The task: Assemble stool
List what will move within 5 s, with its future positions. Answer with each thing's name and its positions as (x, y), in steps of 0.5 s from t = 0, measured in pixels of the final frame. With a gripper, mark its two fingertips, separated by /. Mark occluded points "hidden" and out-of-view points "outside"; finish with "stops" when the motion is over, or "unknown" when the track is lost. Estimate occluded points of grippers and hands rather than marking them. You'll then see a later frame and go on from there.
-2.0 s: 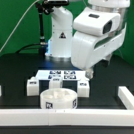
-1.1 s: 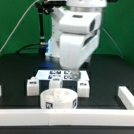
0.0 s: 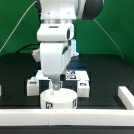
round white stool seat: (59, 100) (59, 100) (58, 100) (57, 101) (57, 101) (77, 102) (102, 104) (109, 104) stops
gripper: (57, 88)/(61, 81) (58, 94)/(62, 87) (57, 100)/(61, 91) (57, 99)/(59, 94) (57, 98)/(59, 94) (75, 100)/(76, 95) (100, 103)/(99, 97) (107, 103)/(107, 97) (110, 99)/(109, 90) (98, 85)/(98, 77) (85, 87)/(89, 79)

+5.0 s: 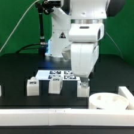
gripper: (85, 87)/(89, 79) (73, 82)/(89, 78) (72, 82)/(93, 79) (72, 84)/(95, 84) (71, 86)/(93, 86) (73, 85)/(95, 84) (72, 84)/(94, 84) (73, 86)/(94, 86) (74, 92)/(93, 91) (78, 92)/(89, 92) (83, 79)/(95, 77)

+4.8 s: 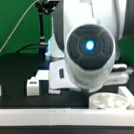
white stool leg with tags: hidden (90, 79) (95, 75) (100, 74) (113, 74) (121, 75) (125, 76) (128, 80) (127, 83) (125, 86) (126, 89)
gripper: (81, 86)/(92, 84) (84, 82)/(95, 80) (87, 77)/(101, 75) (90, 74)/(105, 73) (101, 69)/(116, 67) (117, 64)/(132, 62) (119, 67)/(133, 65) (123, 71)/outside (122, 74)/outside (120, 76)/(133, 75) (121, 79)/(133, 77)

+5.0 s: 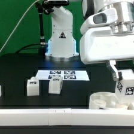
white stool leg with tags: (126, 89) (125, 88) (122, 89) (122, 89) (122, 89) (122, 89) (122, 89) (122, 89) (122, 89) stops
gripper: (121, 79)/(133, 77) (120, 79)/(133, 77) (114, 79)/outside (114, 66)/outside (106, 70)/(133, 67) (106, 69)/(133, 65) (112, 73)/outside (111, 80)/outside (115, 82)/(133, 80) (117, 82)/(131, 81) (115, 82)/(129, 82)

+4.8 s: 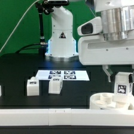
white stool leg with tags: (123, 89) (123, 89) (123, 89) (123, 89) (125, 90) (128, 89) stops
gripper: (115, 82)/(129, 82) (115, 82)/(129, 82) (115, 82)/(129, 82) (116, 81)/(128, 83) (118, 81)/(125, 83) (126, 79)/(128, 83) (129, 71)/outside (124, 73)/outside (122, 73)/outside (125, 73)/outside (127, 77)/outside

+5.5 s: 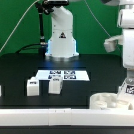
round white stool seat: (110, 104) (109, 104) (106, 104) (106, 103) (108, 104) (109, 104) (110, 104) (109, 104) stops
white stool leg with tags: (129, 89) (128, 90) (124, 90) (122, 91) (121, 92) (120, 93) (118, 92) (117, 92) (116, 93) stops
gripper: (130, 82)/(131, 75) (124, 84)/(124, 79) (118, 84)/(119, 79) (113, 85)/(122, 82) (112, 85)/(124, 83) (113, 85)/(128, 84) (115, 84)/(128, 84) (120, 83)/(130, 85) (119, 83)/(128, 85) (116, 75)/outside (110, 75)/outside

